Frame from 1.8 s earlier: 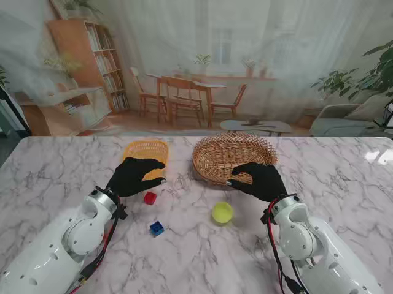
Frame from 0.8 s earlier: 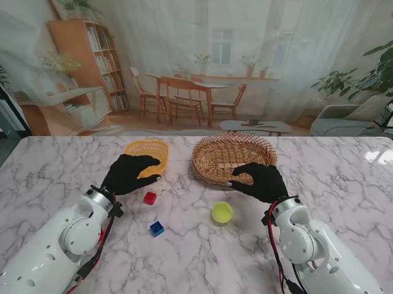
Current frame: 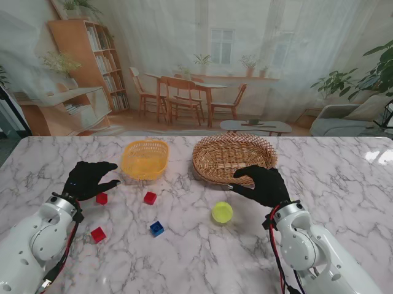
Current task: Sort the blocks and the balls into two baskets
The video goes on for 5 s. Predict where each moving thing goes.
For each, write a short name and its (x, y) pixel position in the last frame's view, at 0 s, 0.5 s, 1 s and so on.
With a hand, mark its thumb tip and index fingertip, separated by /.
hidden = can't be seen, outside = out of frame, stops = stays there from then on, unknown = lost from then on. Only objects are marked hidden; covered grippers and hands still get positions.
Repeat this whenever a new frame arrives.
red block: (101, 198) (101, 198) (101, 198) (101, 198) (99, 197) (96, 196) (96, 197) (96, 197) (96, 193) (99, 177) (114, 155)
left robot hand: (120, 183)/(117, 166) (117, 196)/(113, 173) (114, 202)/(110, 178) (111, 203)/(108, 182) (108, 203)/(106, 186) (106, 202)/(105, 190) (105, 201)/(105, 190) (103, 200)/(104, 190) (103, 196)/(104, 187) (106, 181)/(108, 172) (122, 160)/(124, 151)

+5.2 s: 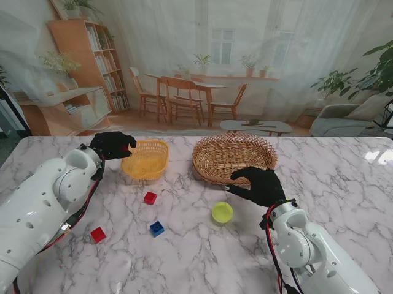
red block: (124, 149) (142, 145) (148, 160) (141, 164) hidden (140, 164) stops
left robot hand: (131, 154)/(134, 146) (149, 150)/(150, 143) (157, 157)/(156, 146) (152, 162)/(153, 147) (148, 182)/(152, 164) (152, 202)/(157, 183) (156, 230)/(171, 204) (158, 241)/(172, 213) (156, 243)/(170, 217) (152, 240)/(168, 221) (153, 235)/(166, 222)

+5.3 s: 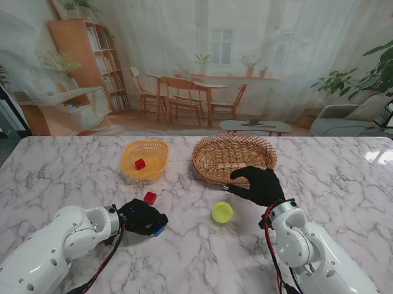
blue block: (157, 228) (156, 212) (155, 195) (150, 171) (149, 162) (150, 164) (152, 168) stops
left robot hand: (154, 233)/(166, 222) (152, 217)/(164, 206) (151, 199)/(163, 188) (146, 176)/(158, 163) (145, 167)/(155, 154) (143, 164)/(152, 150) (140, 164)/(147, 147) (138, 179)/(146, 162) (140, 198)/(149, 180) (142, 217)/(151, 198) (145, 216)/(154, 196)

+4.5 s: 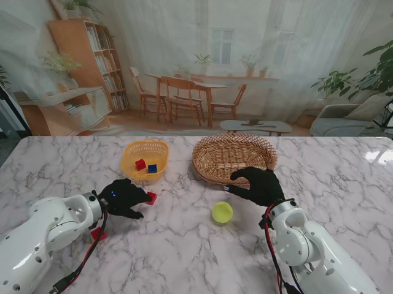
red block: (150, 198) (150, 198) (149, 198) (149, 198) (148, 199) (147, 200) (146, 200) (145, 204) (142, 200) (141, 175) (143, 156)
left robot hand: (142, 217)/(151, 198) (145, 216)/(154, 196) (148, 214)/(157, 194) (148, 213)/(158, 193) (146, 209)/(156, 194) (145, 205)/(156, 194) (145, 205)/(156, 193) (143, 209)/(154, 197) (140, 205)/(152, 196) (140, 180)/(151, 170) (142, 161)/(152, 152)

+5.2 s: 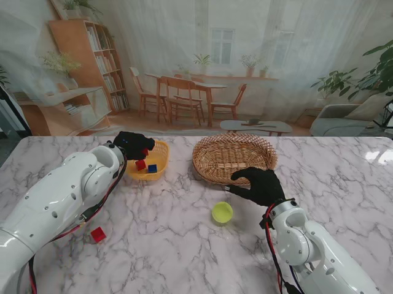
red block: (144, 151) (147, 165) (141, 170) stops
left robot hand: (144, 156)/(152, 147) (150, 161)/(155, 147) (146, 160)/(150, 143) (128, 171)/(132, 152) (107, 190)/(111, 169) (96, 207)/(100, 184) (100, 231)/(103, 197) (103, 241)/(102, 208) (103, 245)/(102, 215) (102, 244)/(103, 218) (99, 239)/(104, 218)

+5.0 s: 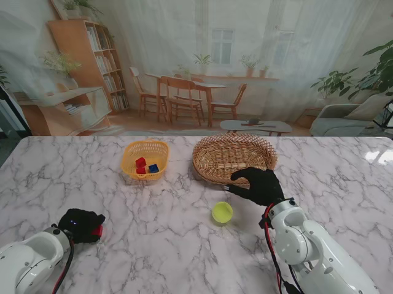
red block: (96, 231) (95, 226) (98, 197) (109, 177) (121, 165) (132, 156) (138, 152) (155, 162) (150, 160) stops
left robot hand: (99, 239)/(104, 218) (97, 234)/(103, 214) (101, 204)/(106, 185) (112, 185)/(116, 167) (125, 173)/(128, 154) (135, 163)/(138, 146) (141, 157)/(142, 143) (149, 155)/(147, 135) (157, 151)/(155, 131) (165, 166)/(163, 143) (170, 180)/(169, 163)
right robot hand: (224, 187)/(231, 178) (225, 187)/(231, 178) (225, 187)/(232, 178) (225, 187)/(232, 179) (225, 187)/(232, 179) (226, 187)/(233, 178) (226, 187)/(233, 178) (226, 187)/(233, 178) (228, 186)/(235, 178) (232, 184)/(238, 176) (232, 185)/(237, 176)

